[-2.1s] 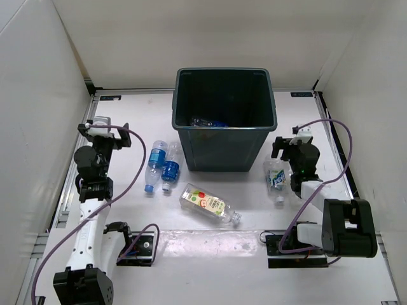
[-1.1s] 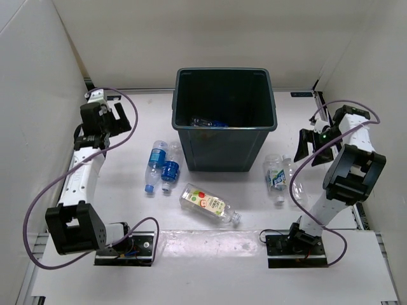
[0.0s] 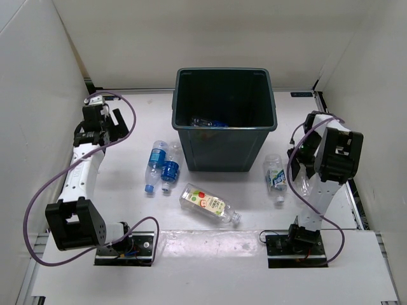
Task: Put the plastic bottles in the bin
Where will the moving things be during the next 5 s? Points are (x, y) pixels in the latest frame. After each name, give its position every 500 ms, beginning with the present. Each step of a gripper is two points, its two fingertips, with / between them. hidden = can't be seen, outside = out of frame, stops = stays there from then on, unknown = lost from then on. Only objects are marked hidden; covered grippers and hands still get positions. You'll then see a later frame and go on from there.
clear unlabeled bottle with blue cap: (301, 180) (313, 140) (298, 73) (250, 97) (242, 123) stops
bottle with light blue label: (155, 166) (155, 166) (155, 166) (155, 166) (155, 166) (155, 165) (154, 164) (148, 122) (151, 59) (198, 74) (208, 89)
robot's left gripper: (104, 138)/(125, 131) (104, 138)/(125, 131) (113, 130)/(132, 124) (118, 134)/(136, 128) (139, 144)/(157, 140) (147, 163)/(164, 158) (151, 161)/(163, 157) (130, 105)/(143, 101) (145, 54)/(161, 58) (196, 68)/(210, 79) (205, 85)/(217, 97)
robot's right gripper: (295, 181)/(306, 182) (303, 152)/(315, 154) (290, 76)/(306, 69) (241, 90)/(260, 75) (300, 72)/(323, 75) (295, 88)/(314, 94) (297, 89)/(316, 96) (294, 102)/(311, 110) (291, 109)/(308, 115) (286, 114)/(304, 119) (284, 116)/(302, 120)

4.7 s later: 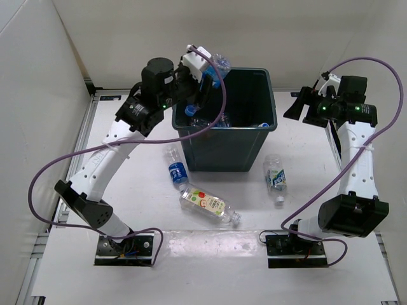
bottle with light blue label: (208, 84) (207, 92) (205, 94) (207, 112) (213, 120) (217, 121) stops
bottle with green and white label: (275, 179) (275, 179) (275, 179) (275, 179) (275, 179) (275, 179) (276, 179) (282, 166) (296, 131) (297, 82) (265, 67)
robot's left gripper: (203, 77)/(216, 89) (203, 86)/(216, 100) (200, 84)/(214, 98) (151, 52)/(178, 64) (113, 101)/(134, 91) (126, 135)/(142, 122) (127, 137)/(144, 123) (129, 138)/(146, 125) (133, 132)/(149, 120) (138, 132)/(154, 120) (144, 133)/(159, 123)
robot's right gripper: (285, 115)/(303, 120) (283, 117)/(301, 122) (283, 118)/(301, 122) (282, 119)/(300, 123) (281, 134)/(299, 137) (273, 168)/(290, 169) (269, 179)/(286, 181) (274, 181)/(286, 181) (288, 137)/(302, 136) (300, 77)/(318, 76) (251, 81)/(264, 72)

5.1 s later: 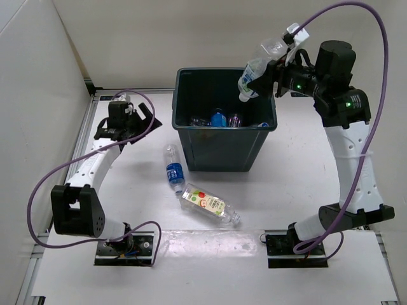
bottle with light blue label: (218, 121) (225, 118) (232, 117) stops
bottle with green and white label: (260, 69) (243, 106) (227, 124) (218, 125) (216, 125) (216, 125) (216, 125) (216, 125) (210, 127) hidden hidden
bottle with dark blue label: (174, 169) (171, 170) (170, 170) (173, 170) (169, 167) (148, 131) (128, 75) (172, 46) (191, 107) (195, 119) (195, 119)
robot's left gripper: (145, 135)/(161, 124) (147, 137)/(163, 127) (149, 139)/(165, 129) (158, 158)/(174, 150) (168, 158)/(174, 155) (137, 121)/(144, 118) (112, 61)/(121, 58) (166, 36)/(176, 38) (151, 42)/(177, 48) (121, 79)/(146, 74) (101, 110)/(124, 100)
robot's right gripper: (248, 83)/(261, 74) (240, 95)/(253, 79) (240, 95)/(254, 79) (241, 97)/(255, 81) (241, 99)/(256, 84) (242, 100)/(257, 85) (242, 102)/(257, 87) (240, 104)/(255, 89) (241, 103)/(257, 90) (247, 106)/(259, 79) (238, 163)/(236, 133)

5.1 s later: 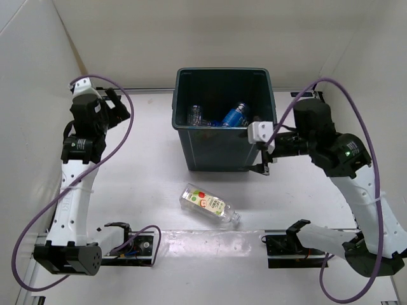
large juice bottle with fruit label: (209, 204) (209, 204) (209, 204) (208, 204) (208, 205) (203, 204) (187, 188) (172, 93) (206, 77) (237, 74) (243, 78)
robot's left gripper: (101, 117)/(123, 107) (101, 140)/(124, 130) (90, 183)/(115, 174) (84, 202)/(105, 188) (83, 211)/(101, 194) (82, 212)/(99, 194) (79, 214)/(96, 195) (79, 214)/(97, 195) (80, 213)/(98, 194) stops
robot's right gripper: (237, 167)/(236, 138) (235, 190)/(232, 163) (225, 218)/(222, 195) (209, 213)/(212, 194) (202, 211)/(209, 194) (200, 214)/(206, 198) (182, 208)/(183, 185) (158, 108)/(173, 76) (210, 70)/(233, 52) (246, 60)/(271, 47) (231, 85)/(252, 69)

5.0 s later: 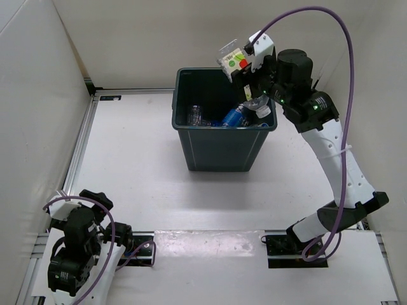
large juice bottle with fruit label: (244, 78) (232, 90) (225, 94) (227, 89) (225, 97) (222, 89) (222, 93) (220, 88) (213, 111) stops
robot's right gripper: (231, 85)/(252, 69) (222, 98)/(241, 79) (218, 108)/(233, 87) (220, 98)/(236, 78) (218, 110)/(233, 90) (218, 99)/(235, 82) (218, 109)/(234, 92) (213, 100)/(229, 83) (219, 109)/(233, 91) (246, 89)/(266, 70) (296, 66)/(327, 62)

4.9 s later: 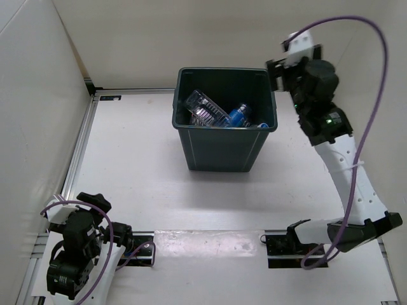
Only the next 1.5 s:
robot's left gripper: (81, 213)/(99, 194) (83, 211)/(101, 193) (87, 188)/(111, 176) (110, 171)/(132, 167)
robot's right gripper: (275, 68)/(304, 59) (305, 123)/(330, 126) (292, 157)/(316, 156) (298, 164)/(323, 164)

